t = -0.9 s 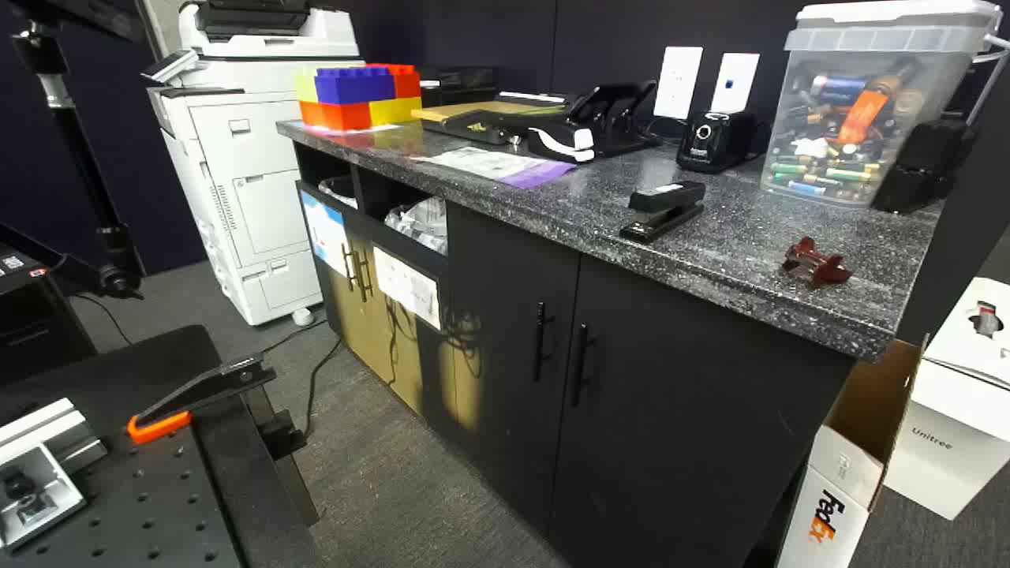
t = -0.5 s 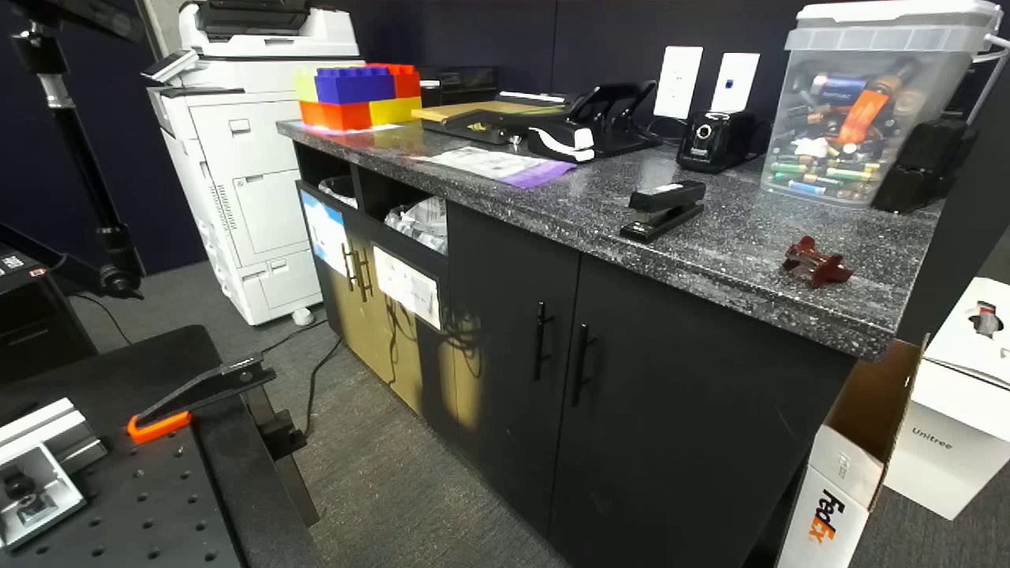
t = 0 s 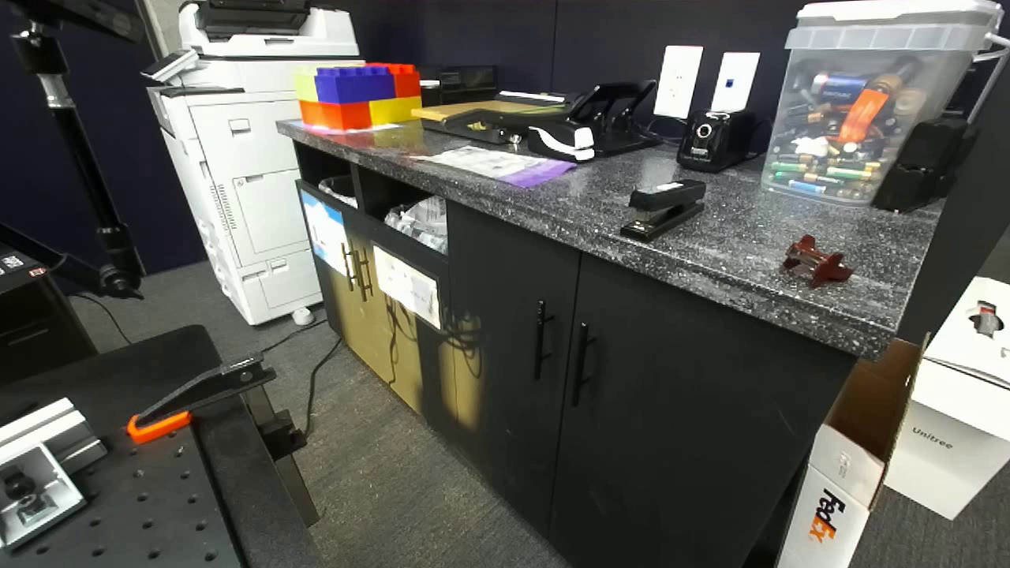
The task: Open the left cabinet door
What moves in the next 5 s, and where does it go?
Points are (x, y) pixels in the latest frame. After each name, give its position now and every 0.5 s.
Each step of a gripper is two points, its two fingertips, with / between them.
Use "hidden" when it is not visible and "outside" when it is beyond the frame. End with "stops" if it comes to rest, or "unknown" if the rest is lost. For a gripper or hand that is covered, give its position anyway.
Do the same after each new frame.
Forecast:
black cabinet door: (508, 357) (508, 357) (508, 357) (508, 357) (508, 357) (508, 357) (508, 357) (504, 360) (493, 369) (482, 378) (469, 382)
gripper: outside outside (494, 102)/(415, 98) (509, 311)/(446, 290) (530, 352)/(475, 339) (562, 330)/(511, 319) (555, 333)/(508, 321) (559, 331)/(533, 329) (553, 331)/(541, 331) (527, 340)/(515, 338) (420, 350)/(408, 345)

